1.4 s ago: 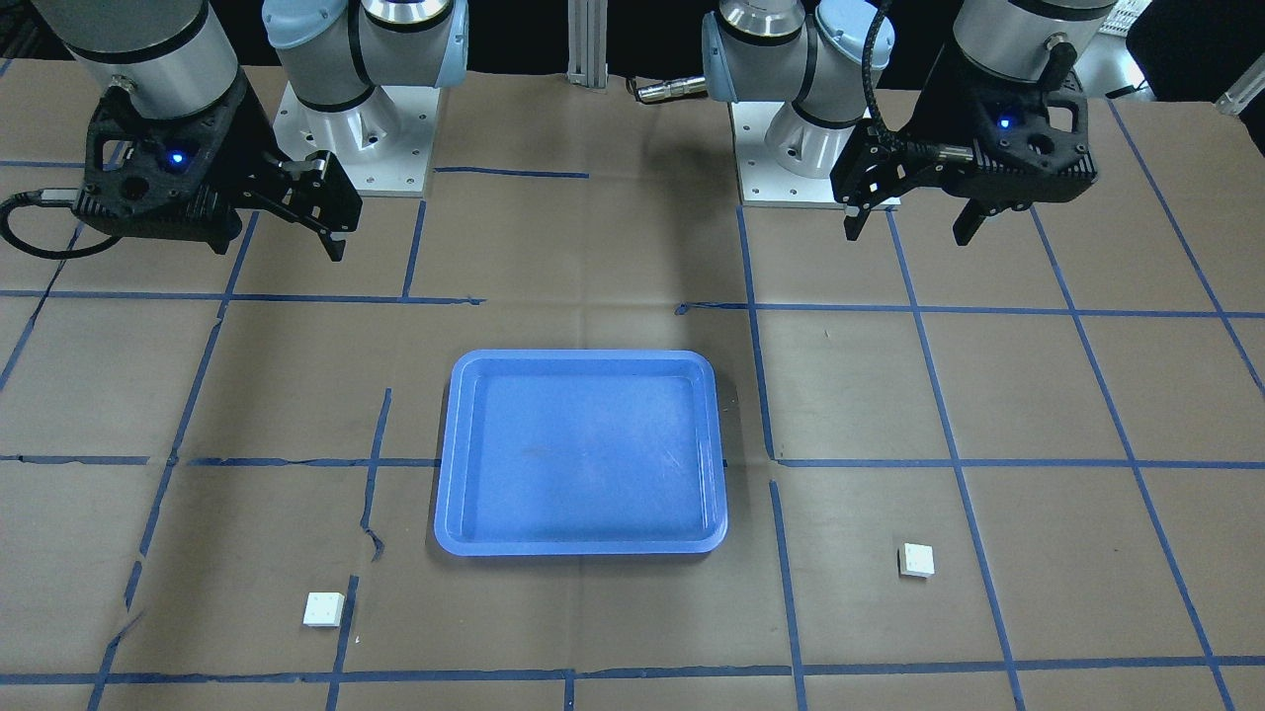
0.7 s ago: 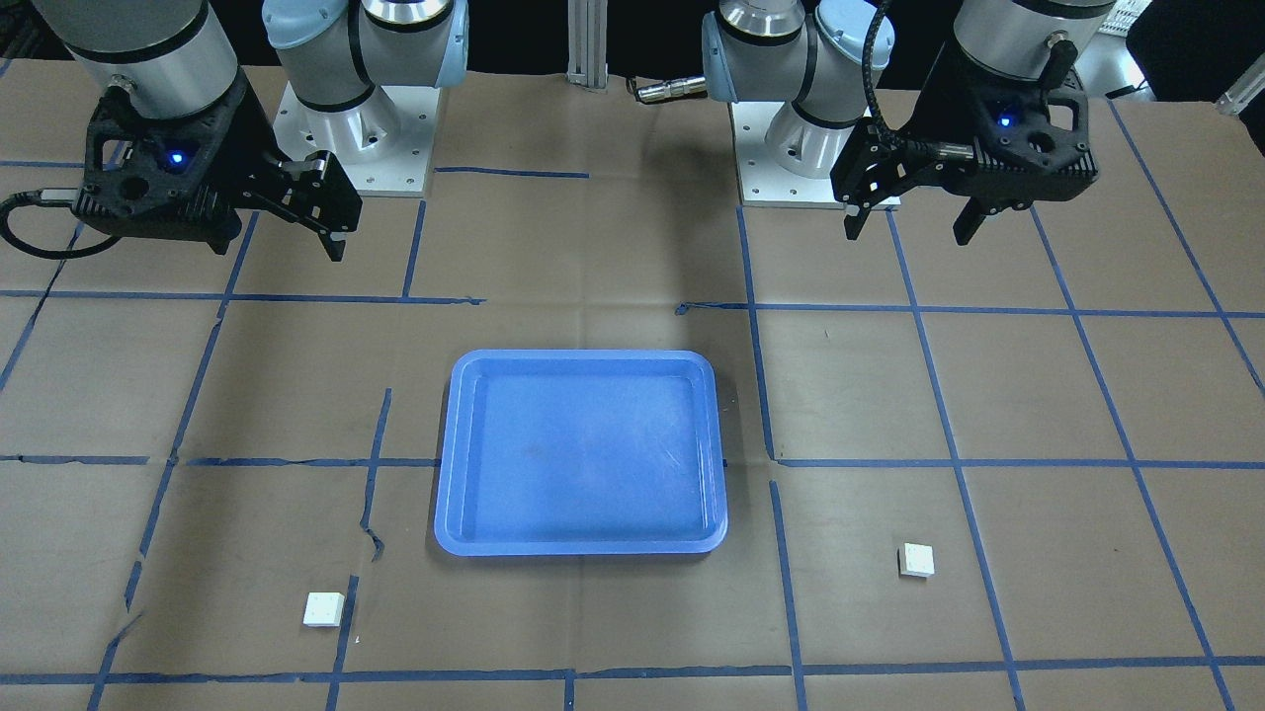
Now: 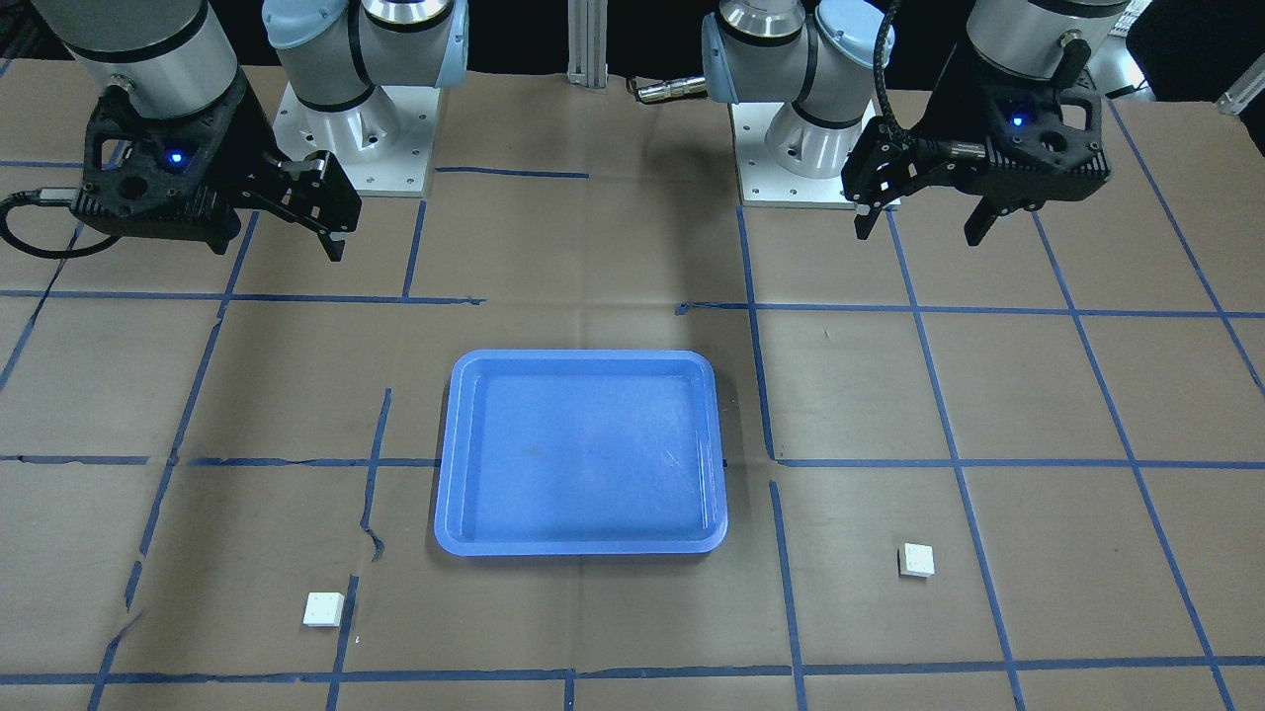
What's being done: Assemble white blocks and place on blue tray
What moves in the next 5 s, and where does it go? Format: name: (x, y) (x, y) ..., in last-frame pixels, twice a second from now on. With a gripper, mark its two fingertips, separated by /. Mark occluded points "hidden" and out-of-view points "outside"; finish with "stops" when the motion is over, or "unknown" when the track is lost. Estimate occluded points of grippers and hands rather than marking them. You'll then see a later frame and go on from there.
white block: (917, 561) (917, 561) (917, 561) (917, 561) (919, 563) (920, 564) (912, 561) (863, 538) (770, 487) (667, 429) hidden
robot's left gripper: (962, 241)/(862, 235) (971, 293)/(876, 290) (996, 426)/(909, 425) (994, 518)/(917, 513) (962, 540)/(892, 532) (955, 564)/(887, 556) (930, 562)/(903, 559) (890, 547)/(861, 540) (743, 465)/(718, 449) (665, 423)/(648, 400) (611, 449)/(606, 423)
robot's right gripper: (337, 255)/(232, 248) (337, 256)/(231, 250) (332, 263)/(222, 271) (321, 257)/(214, 292) (302, 265)/(218, 334) (271, 326)/(211, 416) (245, 381)/(220, 481) (230, 426)/(215, 525) (258, 485)/(250, 580) (283, 522)/(273, 610) (301, 543)/(284, 628)

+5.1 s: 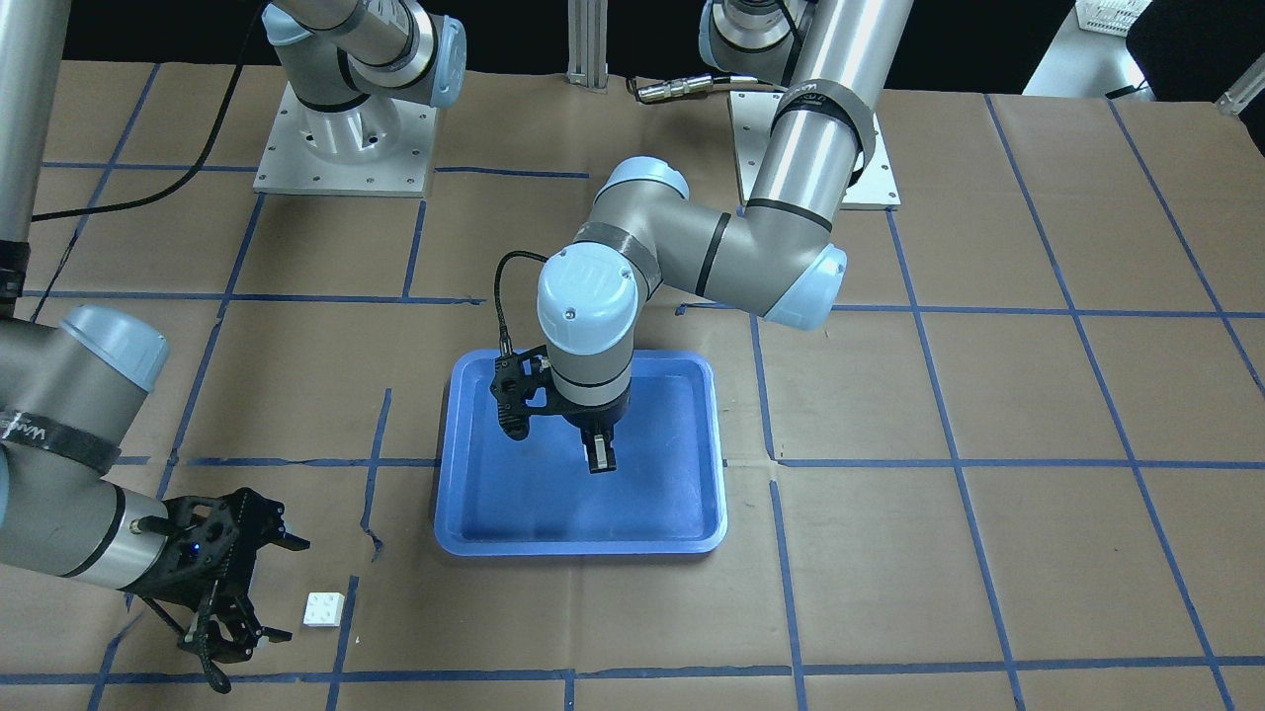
white block: (322, 608) (323, 607) (324, 605) (324, 600) (325, 586) (326, 571) (408, 515) (502, 452) (542, 442) (560, 443) (565, 443)
robot's left gripper: (600, 456)/(596, 430) (597, 460)/(595, 436) (600, 458)/(598, 426) (609, 464)/(602, 399) (694, 401)/(664, 328) (786, 316)/(735, 246) (823, 321)/(744, 271) (879, 328)/(783, 304) (918, 316)/(817, 299) (929, 304)/(828, 294) (940, 304)/(841, 299)
robot's right gripper: (306, 550)/(288, 633) (318, 561)/(300, 643) (321, 567)/(305, 640) (322, 588)/(315, 622) (315, 592)/(307, 623) (316, 565)/(307, 598) (393, 475)/(388, 505) (501, 433)/(497, 459) (550, 426)/(546, 450) (559, 430)/(556, 453) (567, 433)/(564, 457)

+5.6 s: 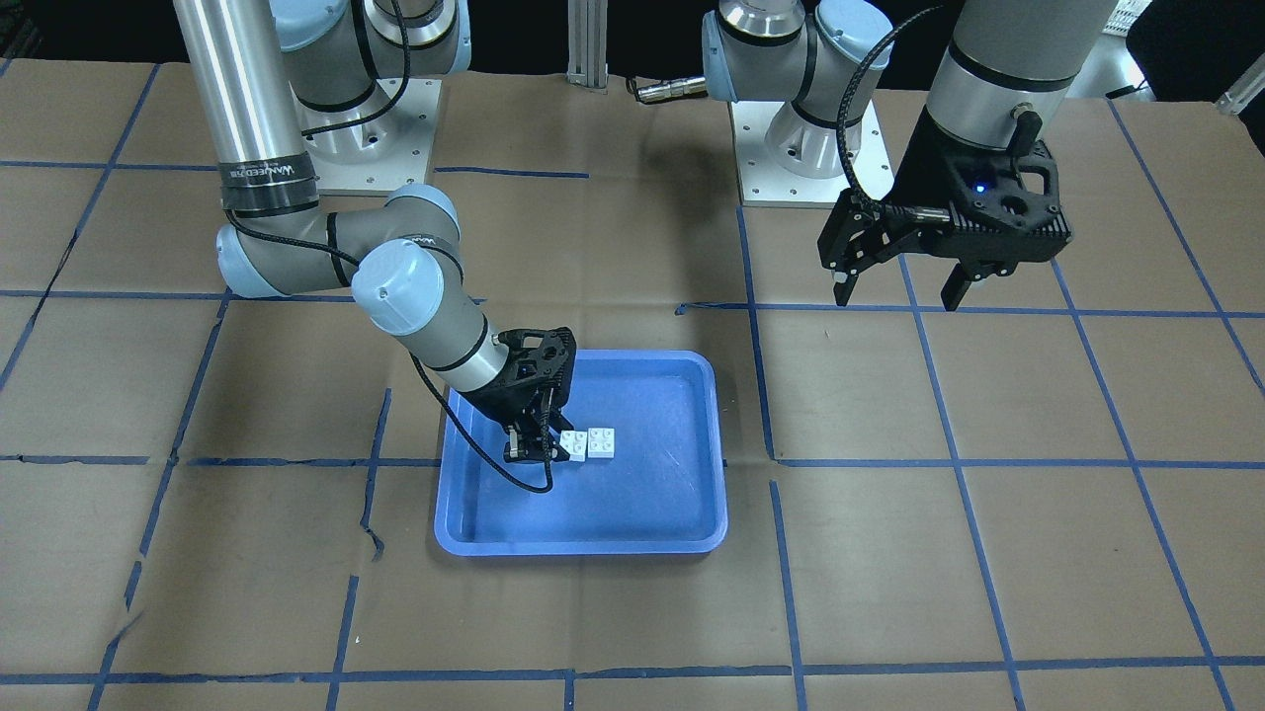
robot's right gripper: (570, 433)/(566, 456) (570, 432)/(567, 455) (573, 429)/(570, 453) (574, 428)/(570, 452) (574, 428)/(570, 452) (574, 427)/(571, 453) (575, 424)/(571, 455) (575, 415)/(568, 461) (570, 405)/(558, 467) (544, 387)/(524, 455) (489, 373)/(442, 439)

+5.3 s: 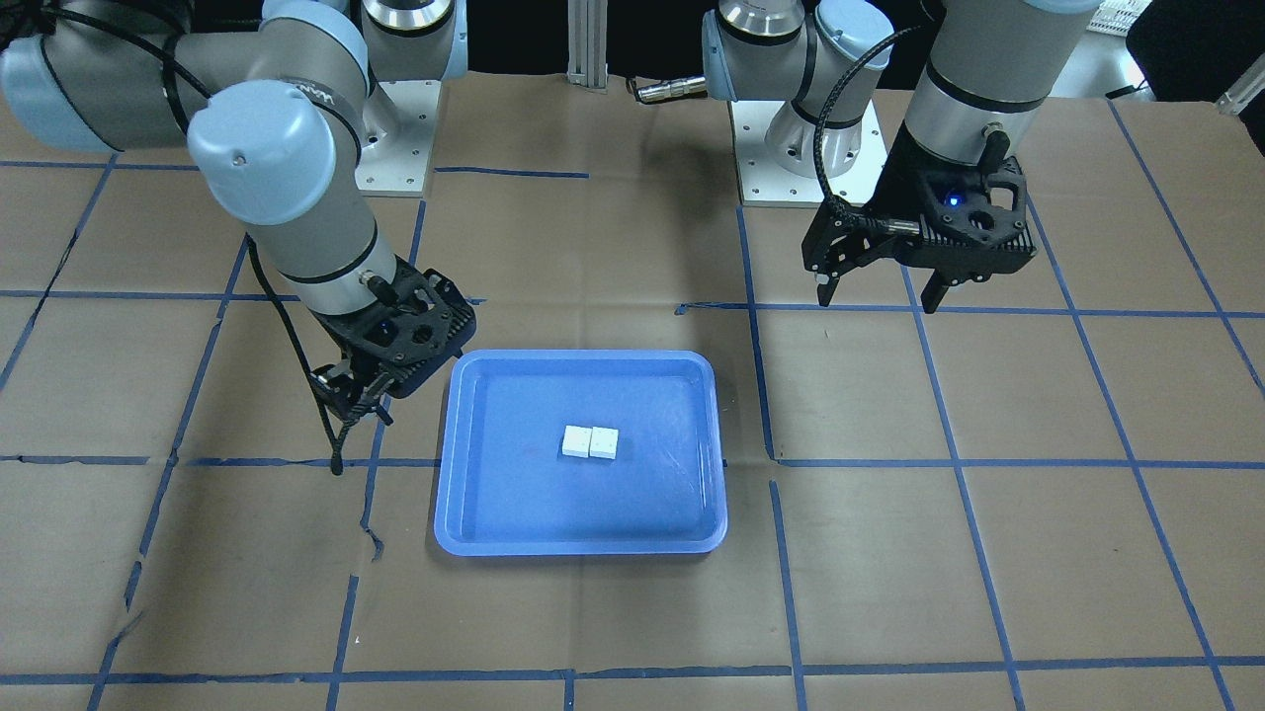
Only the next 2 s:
robot's right gripper: (452, 354)/(388, 415) (359, 285)/(259, 322) (320, 221)/(209, 220) (337, 215)/(235, 203) (340, 214)/(239, 201)

